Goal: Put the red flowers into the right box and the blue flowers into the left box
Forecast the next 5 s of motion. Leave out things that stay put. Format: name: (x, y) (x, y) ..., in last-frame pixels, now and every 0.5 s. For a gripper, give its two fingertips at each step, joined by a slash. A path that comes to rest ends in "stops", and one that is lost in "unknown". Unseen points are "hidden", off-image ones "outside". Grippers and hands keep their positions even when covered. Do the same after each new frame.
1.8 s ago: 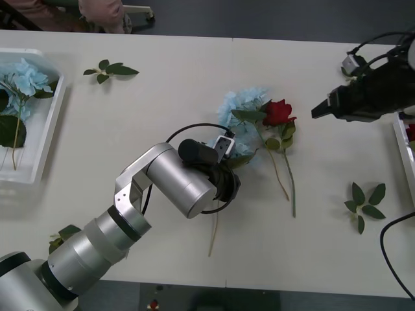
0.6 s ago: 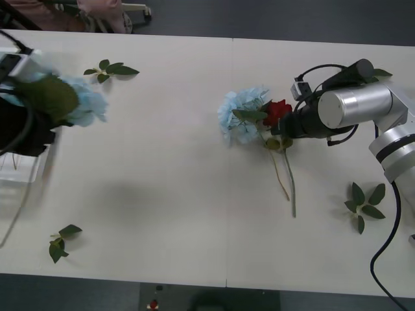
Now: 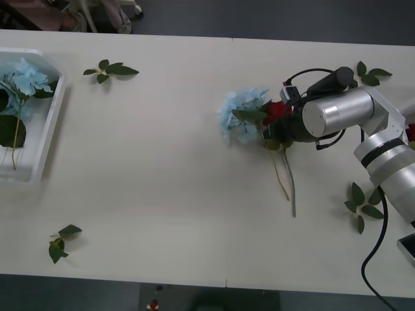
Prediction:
red rose: (280, 134) (279, 135) (292, 132) (388, 97) hidden hidden hidden hidden hidden hidden hidden
robot's left gripper: outside outside outside (55, 124)/(20, 111) (141, 153)/(115, 129) (185, 156)/(164, 118) (188, 157)/(168, 119) stops
robot's right gripper: (266, 135)/(295, 130) (276, 133)/(280, 132) (292, 128)/(292, 128) (388, 91)/(388, 91) outside outside outside (397, 112)/outside (325, 119)/(348, 110) (272, 138)/(295, 122) (260, 149)/(282, 132)

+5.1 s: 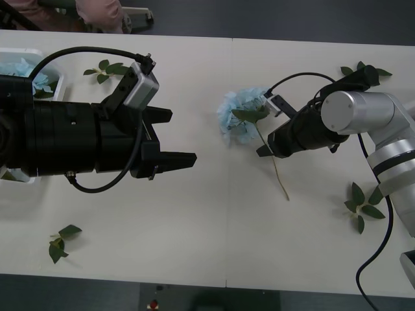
blue hydrangea flower: (248, 126) (247, 127) (243, 127) (237, 124) (240, 126) (241, 126) (241, 126) (241, 126) (241, 126) (238, 128) (239, 102)
robot's right gripper: (259, 151)/(281, 134) (252, 150)/(268, 137) (259, 146)/(259, 146) (254, 133)/(254, 133) (261, 118)/(263, 117) (265, 130)/(286, 121) (262, 145)/(285, 132) (246, 153)/(270, 138) (237, 155)/(261, 141) (249, 153)/(257, 148) (248, 144)/(248, 144)

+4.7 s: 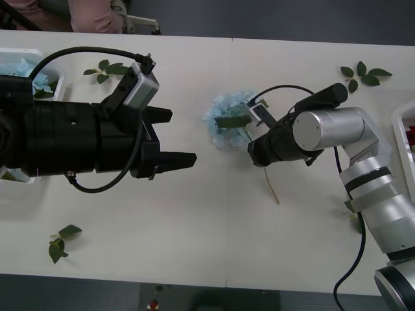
blue hydrangea flower: (237, 129) (240, 84) (244, 40) (237, 21) (231, 12) (231, 12) (230, 12) (227, 13) (171, 10) (47, 12) hidden
robot's left gripper: (191, 157)/(171, 118) (191, 157)/(171, 118) (191, 157)/(171, 118) (196, 152)/(176, 122) (221, 113)/(199, 100) (234, 103)/(221, 98) (229, 100)/(229, 100) (229, 100)/(229, 100) (190, 93)/(190, 93) (61, 74)/(61, 74) outside
robot's right gripper: (253, 151)/(254, 151) (245, 128)/(245, 128) (241, 74)/(241, 75) (228, 47)/(228, 47) (227, 41)/(227, 41) (227, 41)/(227, 41) (227, 41)/(227, 41) (223, 40)/(230, 42) (222, 40)/(231, 42) (264, 60)/(266, 55) (335, 91)/(327, 64)

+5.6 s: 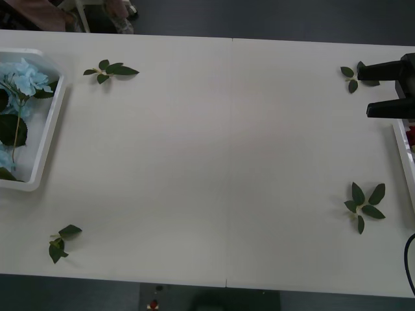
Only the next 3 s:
robot's left gripper: outside outside outside outside (22, 101)/(7, 103) (140, 121)/(117, 100) (178, 148)/(156, 115)

